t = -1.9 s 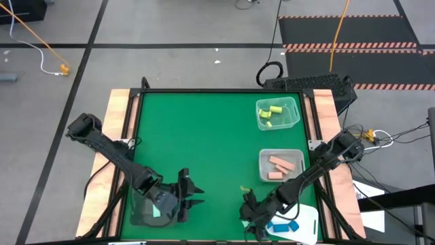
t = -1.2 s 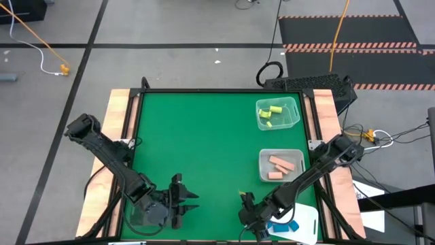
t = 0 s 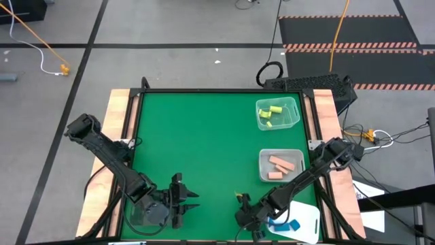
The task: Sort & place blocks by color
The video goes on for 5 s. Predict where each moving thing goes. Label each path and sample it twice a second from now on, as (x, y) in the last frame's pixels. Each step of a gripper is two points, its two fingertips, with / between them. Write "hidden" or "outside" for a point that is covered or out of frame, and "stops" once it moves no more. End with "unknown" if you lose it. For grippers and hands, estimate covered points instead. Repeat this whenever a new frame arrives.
mint green cube: hidden (224, 197) (226, 192) (235, 178) (243, 171) (245, 170) (244, 169) (244, 169) (244, 168) (245, 167) (238, 164)
robot's left gripper: (199, 197)/(200, 206) (200, 194)/(202, 201) (205, 188)/(208, 194) (215, 182)/(217, 187) (225, 159)/(227, 165) (226, 169)/(227, 173) (224, 175)/(226, 178) (228, 175)/(228, 178) (232, 164)/(233, 169) (233, 164)/(233, 170) (234, 159)/(234, 162)
robot's right gripper: (240, 227)/(239, 222) (223, 210)/(222, 204) (220, 197)/(220, 190) (231, 183)/(231, 176) (241, 173)/(241, 166) (241, 173)/(242, 166) (242, 174)/(242, 167) (241, 174)/(241, 166) (239, 174)/(239, 167) (248, 169)/(248, 162) (239, 166)/(239, 159)

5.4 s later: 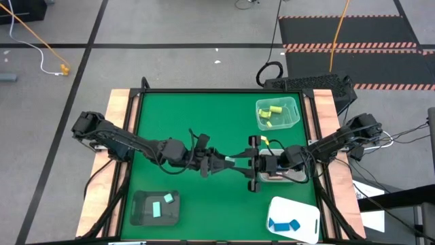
mint green cube: (230, 162) (230, 162) (229, 169) (212, 194) (190, 215) hidden (173, 218) stops
robot's left gripper: (235, 160)/(234, 164) (235, 162)/(234, 166) (235, 164)/(234, 167) (223, 194)/(222, 197) (176, 217)/(178, 222) (157, 206)/(162, 210) (160, 202)/(166, 207) (167, 180)/(170, 187) (158, 149)/(159, 156) (156, 144)/(157, 151) (156, 144)/(158, 151)
robot's right gripper: (231, 164)/(231, 157) (233, 164)/(233, 158) (241, 163)/(240, 154) (255, 178)/(252, 171) (266, 201)/(263, 195) (267, 203)/(264, 197) (263, 196)/(262, 190) (262, 180)/(260, 173) (258, 155)/(258, 148) (265, 147)/(264, 143) (264, 142)/(264, 137)

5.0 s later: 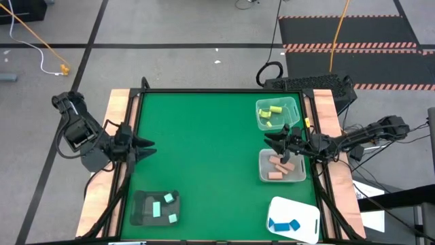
robot's left gripper: (156, 144)/(158, 151) (156, 139)/(158, 145) (161, 144)/(164, 151) (167, 148)/(171, 154) (168, 142)/(173, 148) (169, 124)/(175, 130) (166, 110)/(172, 116) (173, 120)/(177, 126) (166, 117)/(171, 121) (163, 114)/(167, 118) (150, 100)/(154, 102)
robot's right gripper: (264, 142)/(264, 137) (266, 142)/(266, 138) (280, 127)/(279, 123) (295, 107)/(295, 103) (314, 92)/(315, 90) (320, 88)/(322, 87) stops

